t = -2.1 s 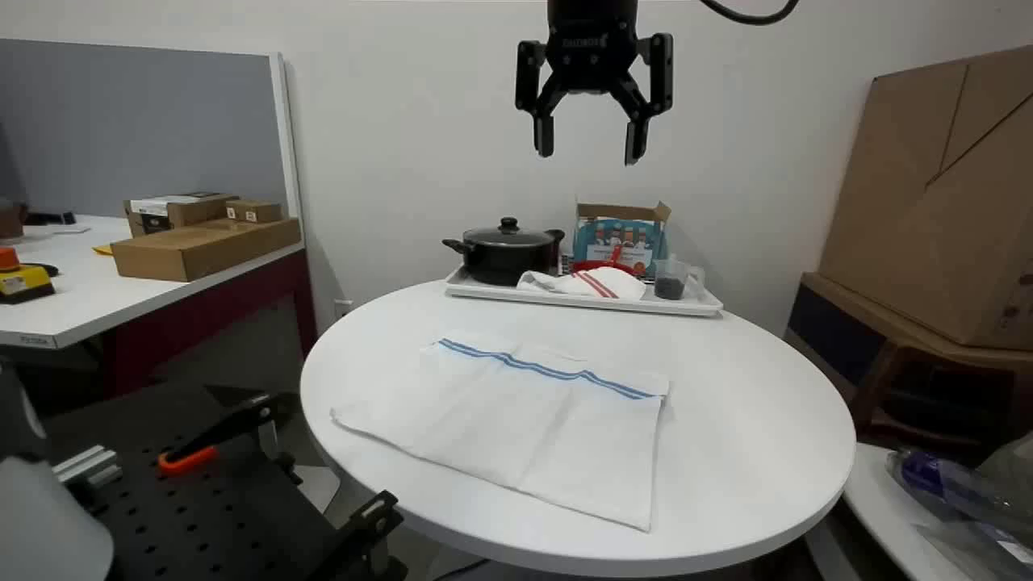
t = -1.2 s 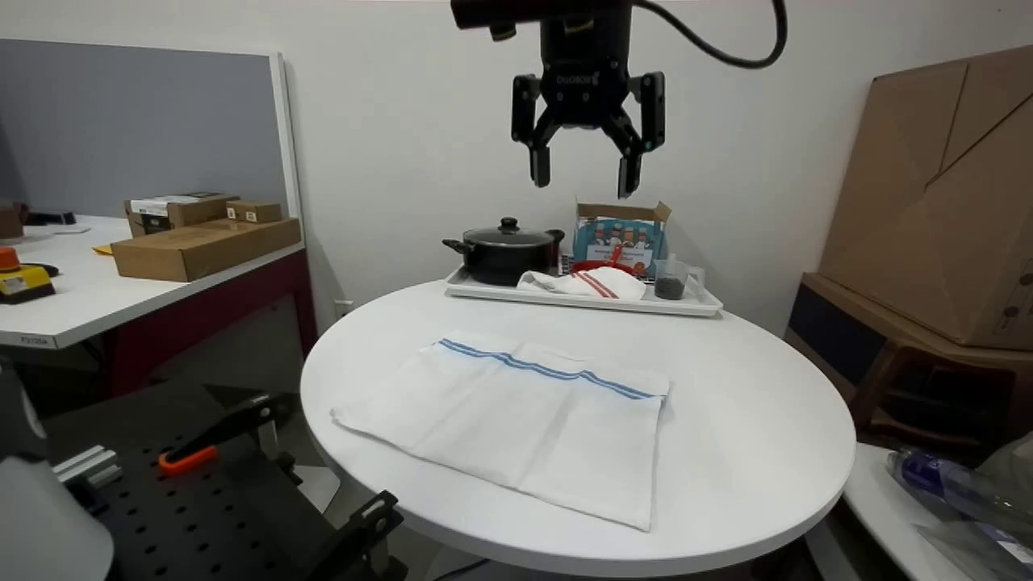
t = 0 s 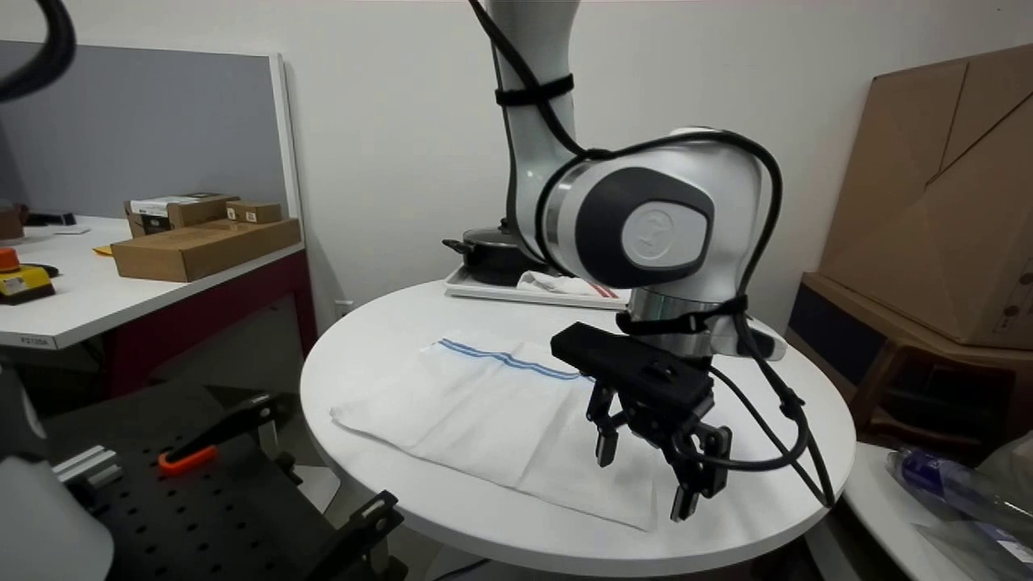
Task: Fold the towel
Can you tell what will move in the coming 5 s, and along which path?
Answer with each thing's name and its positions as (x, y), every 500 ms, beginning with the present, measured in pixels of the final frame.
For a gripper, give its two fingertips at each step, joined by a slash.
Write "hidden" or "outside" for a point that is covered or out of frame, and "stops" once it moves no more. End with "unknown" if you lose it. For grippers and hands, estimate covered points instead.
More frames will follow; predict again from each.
white towel with blue stripes: (516, 420) (516, 420) (530, 437) (527, 438) (512, 428) (497, 418) (478, 421) (466, 426) stops
gripper: (674, 511)/(606, 463) (691, 561)/(628, 504) (686, 561)/(659, 536) (681, 559)/(674, 553) (583, 460)/(577, 456) (519, 376)/(514, 373) (481, 374)/(475, 372) (453, 400)/(446, 401) (473, 397)/(432, 405) (494, 380)/(421, 389) (481, 369)/(412, 377)

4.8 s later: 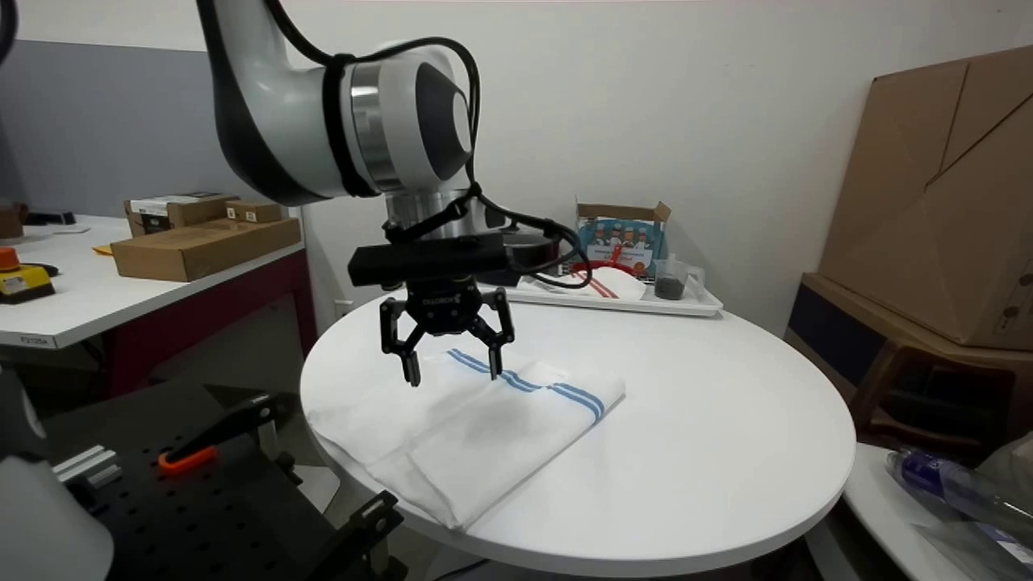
gripper: (493, 375)/(422, 382) (458, 355)/(392, 360) (428, 331)/(368, 338) (437, 316)/(384, 322) (485, 287)/(442, 294) (500, 294)/(461, 303) (494, 313)/(456, 321) (508, 313)/(470, 320) (509, 333)/(474, 335) (501, 338)/(479, 339) (504, 324)/(468, 325)

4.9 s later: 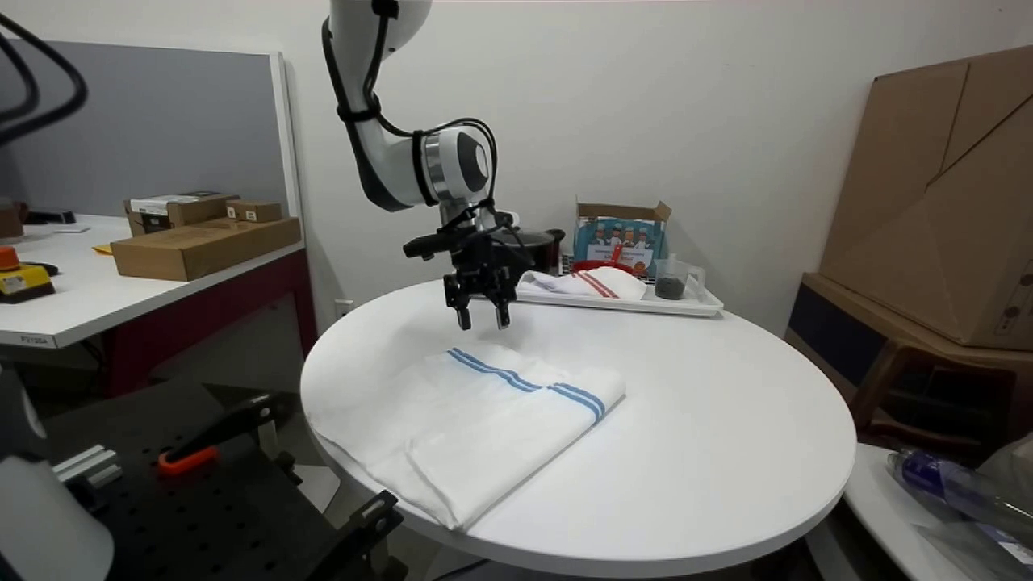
white towel with blue stripes: (463, 428) (463, 428) (463, 428) (463, 428) (463, 428) (462, 423) (462, 407) (452, 376) (439, 343) (441, 332) (466, 339)
gripper: (504, 327)/(470, 328) (501, 322)/(464, 322) (493, 331)/(458, 329) (493, 340)/(459, 336) (486, 350)/(460, 345) (479, 348)/(472, 346) (480, 337)/(478, 337) (470, 309)/(468, 308) (455, 268)/(453, 267) (465, 267)/(463, 267) (522, 289)/(520, 289)

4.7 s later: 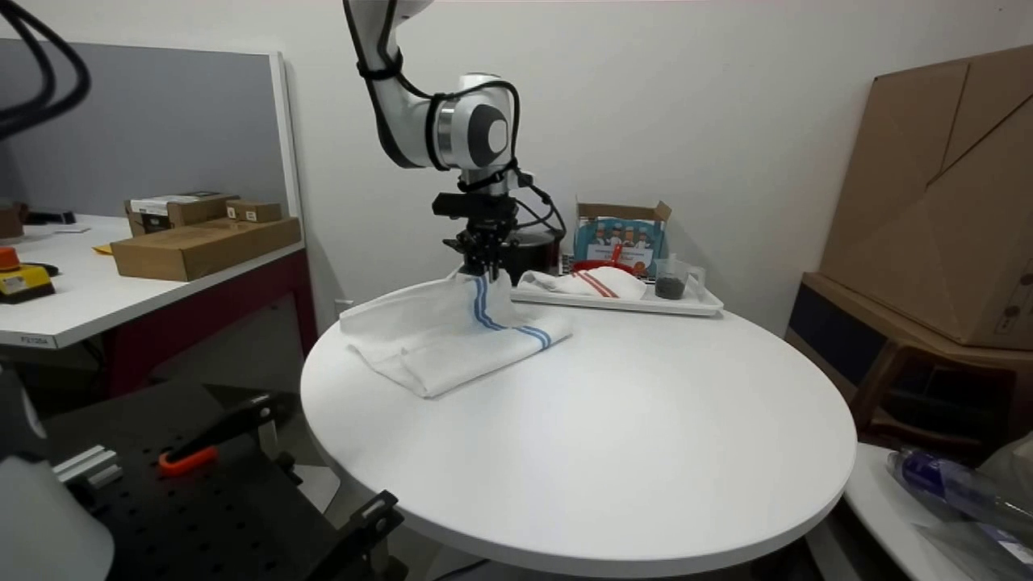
white towel with blue stripes: (447, 334) (482, 344) (516, 353) stops
gripper: (492, 278)/(490, 278) (543, 299)/(541, 299) (580, 333)/(578, 332) (596, 354)/(581, 352) (614, 352)/(574, 347) (575, 340)/(531, 334) (503, 325)/(457, 325) (463, 323)/(411, 330) (452, 322)/(399, 332) (458, 323)/(408, 339) (464, 339)/(415, 357)

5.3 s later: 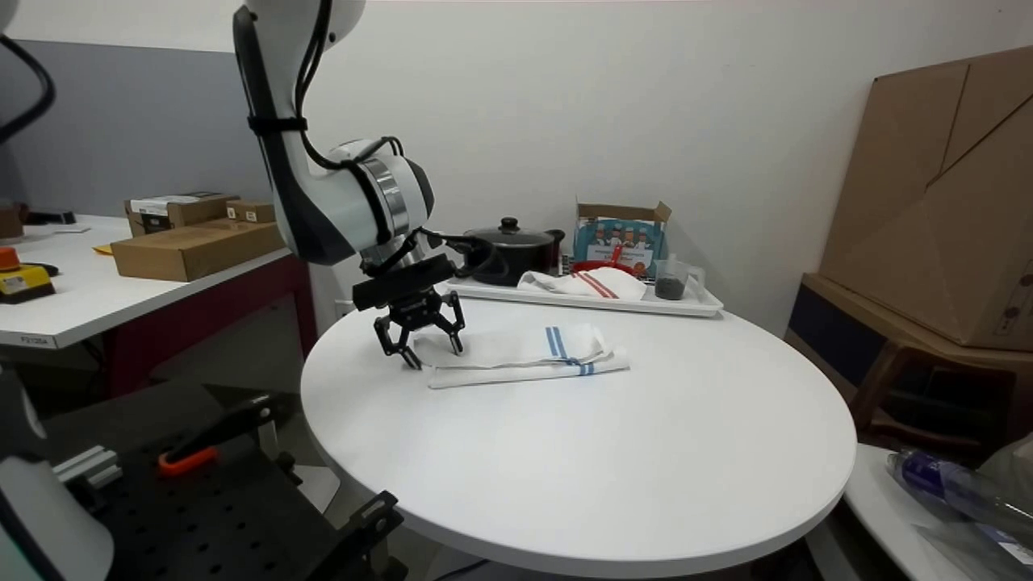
white towel with blue stripes: (518, 355) (523, 355) (492, 354) (471, 345) (481, 326) (492, 314) (494, 326) (522, 337) (552, 345) (575, 350) (575, 350)
gripper: (457, 350)/(419, 365) (444, 358)/(434, 362) (411, 346)/(408, 346) (392, 321)/(388, 322) (442, 267)/(439, 267) (464, 245)/(461, 246) (478, 282)/(476, 282) (524, 317)/(522, 317) (564, 328)/(561, 327) (607, 334)/(587, 333) (632, 334)/(588, 331)

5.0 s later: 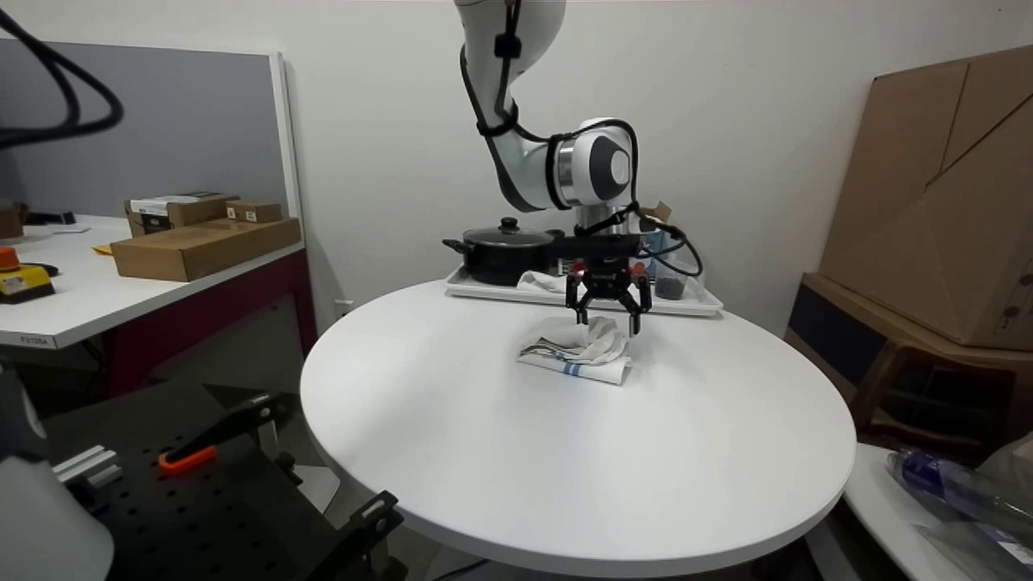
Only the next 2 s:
gripper: (632, 334)/(588, 331) (636, 329)/(590, 325) (607, 282)/(562, 279) (547, 301)/(507, 293) (498, 300)/(451, 289)

